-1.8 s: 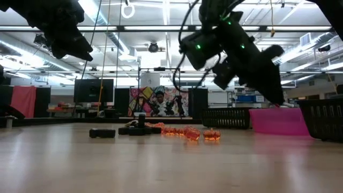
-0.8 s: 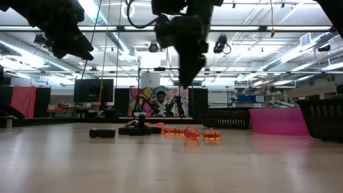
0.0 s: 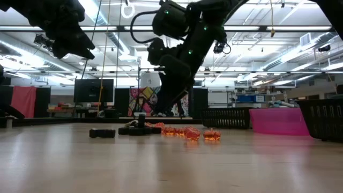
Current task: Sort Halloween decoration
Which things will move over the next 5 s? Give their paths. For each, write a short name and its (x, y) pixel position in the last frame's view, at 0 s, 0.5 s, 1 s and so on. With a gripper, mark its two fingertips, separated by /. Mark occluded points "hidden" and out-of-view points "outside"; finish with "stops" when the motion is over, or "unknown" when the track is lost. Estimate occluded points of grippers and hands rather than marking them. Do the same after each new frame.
small orange decoration: (156, 127) (156, 127) (156, 127) (160, 127) (160, 127) (166, 127) (174, 127) (195, 117) (233, 103) (261, 102) hidden
robot's right gripper: (157, 111)/(162, 112) (154, 115)/(158, 116) (151, 127)/(156, 127) (154, 129)/(159, 128) (156, 130)/(160, 129) (158, 130)/(160, 129) (173, 126)/(174, 126) (189, 119)/(189, 120) (244, 90)/(243, 92) (272, 107)/(270, 109) (258, 86)/(255, 90)

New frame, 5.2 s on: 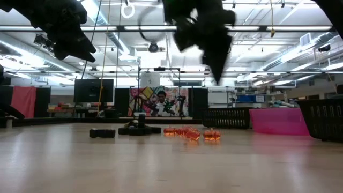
translucent orange pumpkin: (169, 131) (169, 131) (169, 131) (169, 131) (169, 131) (168, 131) (173, 125) (207, 105) (255, 102) hidden hidden
robot's left gripper: (94, 59)/(95, 52) (94, 59)/(96, 52) (97, 61)/(99, 54) (99, 67)/(103, 59) stops
robot's right gripper: (219, 79)/(217, 84) (169, 90)/(168, 95) (179, 121)/(178, 120) (160, 118)/(161, 116) (172, 137)/(172, 133) (167, 134)/(167, 132) (167, 125)/(166, 124) (218, 101)/(213, 101) (264, 97)/(259, 97) (278, 107)/(269, 106) (233, 87)/(223, 90)

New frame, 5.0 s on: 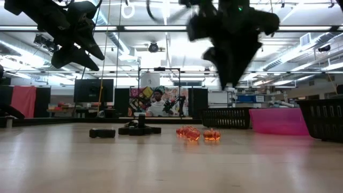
translucent orange pumpkin: (183, 132) (183, 132) (177, 132) (174, 132) stops
translucent orange pumpkin: (188, 130) (188, 130) (188, 130) (185, 130) (185, 130) (215, 113) (243, 116) (213, 130) (209, 132) stops
robot's right gripper: (233, 87)/(223, 90) (200, 123)/(191, 119) (191, 133)/(183, 130) (185, 134)/(180, 132) (185, 129)/(182, 128) (221, 103)/(216, 104) (259, 89)/(255, 91) (225, 96)/(220, 99) (225, 116)/(213, 118) (210, 105)/(202, 108) (210, 115)/(204, 116)

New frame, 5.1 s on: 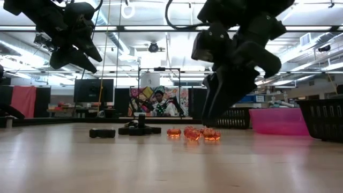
translucent orange pumpkin: (207, 132) (207, 132) (205, 132) (206, 131) (214, 120) (234, 114) (255, 107) hidden hidden hidden hidden
robot's left gripper: (96, 69)/(101, 62) (96, 69)/(101, 61) (96, 69)/(101, 61) (96, 69)/(101, 61) (96, 69)/(101, 61) (98, 68)/(103, 60) (98, 68)/(103, 60) (98, 68)/(103, 60) (98, 68)/(103, 60) (100, 67)/(105, 59) (102, 65)/(107, 57)
robot's right gripper: (210, 118)/(204, 119) (207, 127)/(202, 126) (204, 138)/(201, 136) (206, 135)/(203, 134) (215, 122)/(211, 121) (239, 103)/(234, 104) (260, 98)/(254, 99) (278, 122)/(273, 122) (283, 126)/(275, 126) (237, 88)/(233, 92) (194, 75)/(192, 82)

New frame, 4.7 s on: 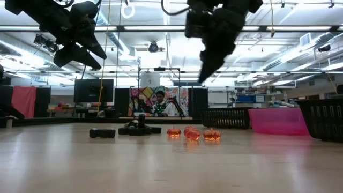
translucent orange pumpkin: (174, 132) (174, 132) (174, 132) (174, 132) (174, 132) (174, 132) (175, 132) (188, 112) (226, 87) (273, 106) hidden
robot's right gripper: (201, 76)/(200, 81) (195, 78)/(191, 86) (196, 85)/(189, 90) (174, 101)/(171, 102) (168, 126)/(167, 123) (175, 136)/(174, 133) (174, 135)/(174, 134) (183, 112)/(182, 112) (233, 78)/(229, 80) (274, 108)/(270, 108) (267, 123)/(265, 122)

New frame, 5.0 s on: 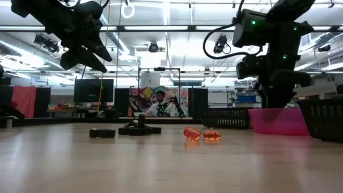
black plastic bolt: (141, 124) (141, 124) (141, 124) (141, 124) (141, 124) (141, 124) (141, 124) (141, 124) (178, 99) (223, 67) (315, 78)
robot's left gripper: (106, 69)/(111, 61) (108, 67)/(113, 58) (112, 64)/(116, 55) (112, 64)/(116, 55) (111, 65)/(116, 56) stops
robot's right gripper: (267, 123)/(265, 122) (273, 118)/(269, 118) (227, 84)/(225, 86) (178, 96)/(179, 98) (149, 99)/(151, 102) (133, 103)/(136, 104) (136, 115)/(139, 114) (138, 124)/(139, 122) (144, 112)/(144, 112) (207, 61)/(205, 65) (325, 62)/(320, 67)

